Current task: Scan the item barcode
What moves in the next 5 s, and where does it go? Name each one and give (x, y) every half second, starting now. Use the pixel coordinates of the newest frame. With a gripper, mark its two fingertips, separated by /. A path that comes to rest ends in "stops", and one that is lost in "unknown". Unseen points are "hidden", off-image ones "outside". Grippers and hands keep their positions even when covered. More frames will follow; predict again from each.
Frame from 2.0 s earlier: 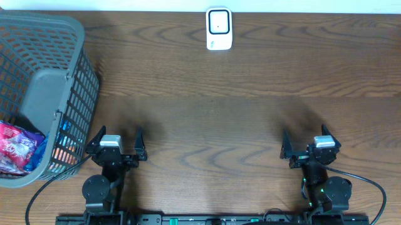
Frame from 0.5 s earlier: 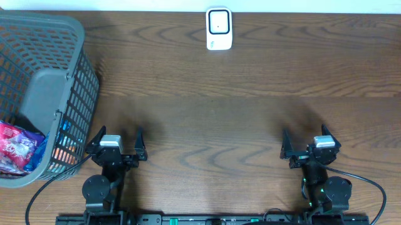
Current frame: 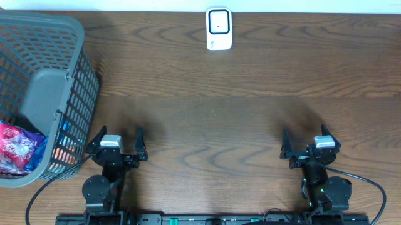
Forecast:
small orange packet: (65, 152) (65, 152) (65, 152) (65, 152) (65, 152) (65, 152) (65, 152) (66, 153) (76, 148) (123, 122) (169, 96)
robot's left gripper: (107, 126)/(140, 128) (142, 124)/(169, 148) (112, 112)/(152, 138) (32, 25)/(82, 20) outside/(11, 56) (18, 122)/(42, 94) (33, 163)/(47, 134) (54, 164)/(62, 145) (57, 144)/(58, 142) (6, 81)/(7, 76) (146, 56)/(150, 56)

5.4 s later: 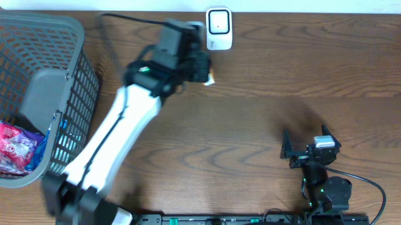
small orange packet: (206, 75) (225, 84) (237, 90) stops
blue snack wrapper: (47, 141) (47, 141) (47, 141) (47, 141) (47, 141) (47, 141) (47, 141) (47, 141) (43, 124) (61, 104) (133, 80)
robot's left gripper: (206, 61)/(210, 61) (225, 78)/(234, 78) (212, 65)/(237, 63) (50, 56)/(83, 38) (20, 129)/(31, 95) (46, 144)/(53, 116) (51, 143)/(57, 117) (53, 128)/(53, 126) (46, 110)/(47, 107) (19, 79)/(20, 75) (105, 39)/(108, 37)

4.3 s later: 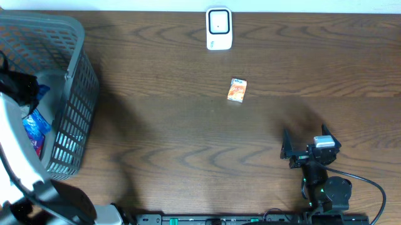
blue snack wrapper: (37, 112) (109, 88) (181, 64) (209, 84) (206, 96) stops
light teal packet: (63, 156) (63, 156) (63, 156) (63, 156) (63, 156) (63, 156) (63, 156) (63, 156) (63, 156) (62, 157) (42, 118)
robot's left gripper: (27, 94)/(28, 91) (63, 40)/(65, 37) (177, 52)/(181, 52) (212, 80)/(215, 81) (204, 81)/(224, 81) (96, 44)/(129, 28) (3, 119)/(19, 82) (35, 150)/(47, 119) (58, 162)/(68, 134) (61, 152)/(64, 146) (63, 133)/(64, 130)

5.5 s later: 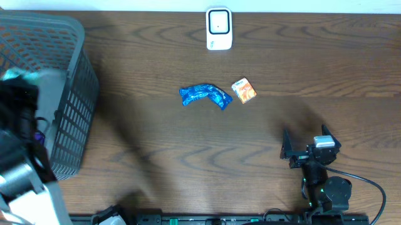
blue snack wrapper: (206, 95) (206, 95) (206, 95) (213, 92) (221, 90) stops
light teal packet: (20, 77) hidden hidden (200, 94) stops
robot's left gripper: (19, 79)/(20, 75) (164, 66)/(167, 66) (187, 86)/(190, 86) (185, 99)/(187, 98) (200, 90)/(210, 90) (173, 60)/(197, 61) (66, 50)/(93, 38) outside/(12, 92) (2, 147)/(19, 119) (8, 143)/(23, 116) (3, 148)/(16, 123)

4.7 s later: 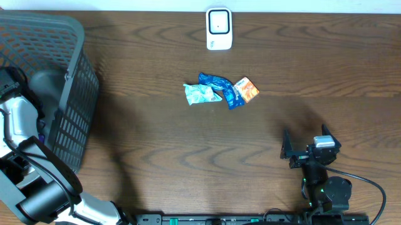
blue snack wrapper: (223, 89) (223, 89) (223, 89) (223, 89) (223, 89) (224, 88) (227, 87) (231, 85) (232, 84) stops
light teal packet: (202, 94) (202, 94) (202, 94) (202, 94) (202, 94) (203, 92) (208, 89) (212, 85) (214, 82) (216, 80) (216, 79)
red and purple pouch: (16, 148) (16, 148) (21, 148) (30, 124) (66, 86) (107, 68) (149, 83) (190, 98) (190, 96) stops
robot's left gripper: (7, 143)/(20, 118) (4, 148)/(16, 124) (17, 139)/(18, 138) (25, 108)/(26, 107) (59, 65)/(60, 64) (152, 67)/(154, 67) (185, 97)/(186, 97) (199, 99)/(201, 100) (187, 83)/(208, 90) (138, 65)/(173, 65) (110, 97)/(146, 91)

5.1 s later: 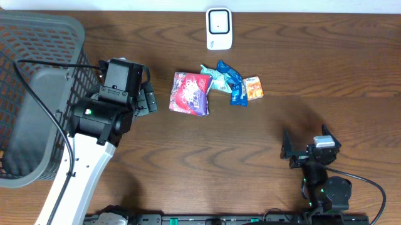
small orange packet: (253, 88) (253, 88) (253, 88) (253, 88) (253, 88) (253, 88) (252, 89) (256, 93) (259, 90) (251, 77) (242, 65)
robot's right gripper: (285, 129)/(320, 125) (273, 133)/(303, 124) (271, 144)/(287, 125) (277, 92)/(305, 92) (257, 75)/(281, 81) (257, 79)/(276, 84) (252, 90)/(260, 91) (258, 94)/(258, 94) (261, 110)/(261, 110) (253, 113)/(253, 113) (248, 81)/(248, 81)

